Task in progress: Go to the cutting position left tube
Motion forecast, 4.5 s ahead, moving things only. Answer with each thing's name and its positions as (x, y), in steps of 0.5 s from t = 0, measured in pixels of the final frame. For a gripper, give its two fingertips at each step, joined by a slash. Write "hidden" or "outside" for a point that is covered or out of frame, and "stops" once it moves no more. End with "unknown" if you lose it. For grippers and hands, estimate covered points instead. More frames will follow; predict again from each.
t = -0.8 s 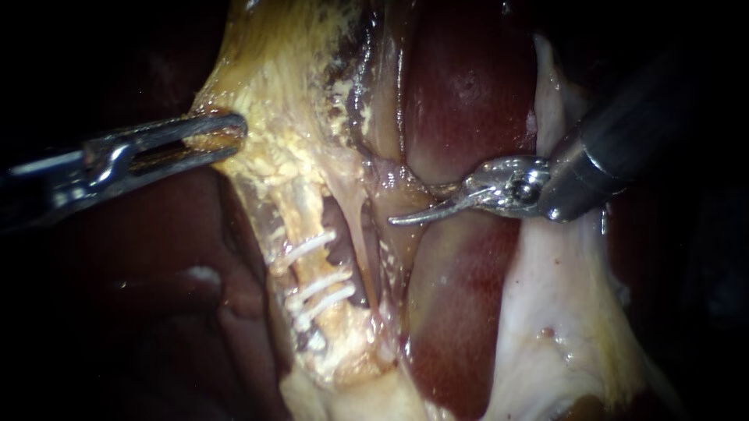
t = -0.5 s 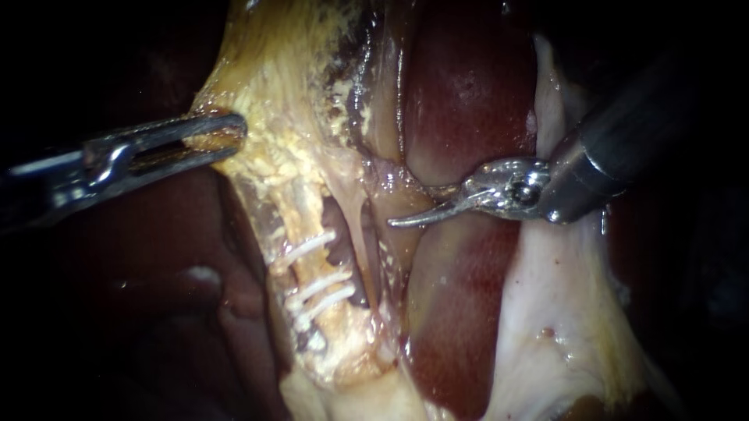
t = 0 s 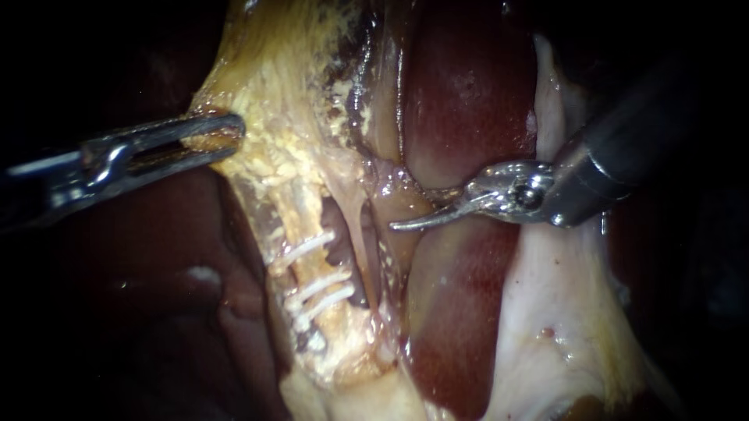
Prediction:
right gripper: (391, 226)/(399, 189) (417, 230)/(419, 188) (387, 254)/(388, 209) (332, 281)/(334, 237) (321, 277)/(326, 235) (305, 296)/(311, 255) (288, 315)/(296, 274) (272, 323)/(281, 284) (256, 314)/(268, 281) (243, 308)/(258, 278)

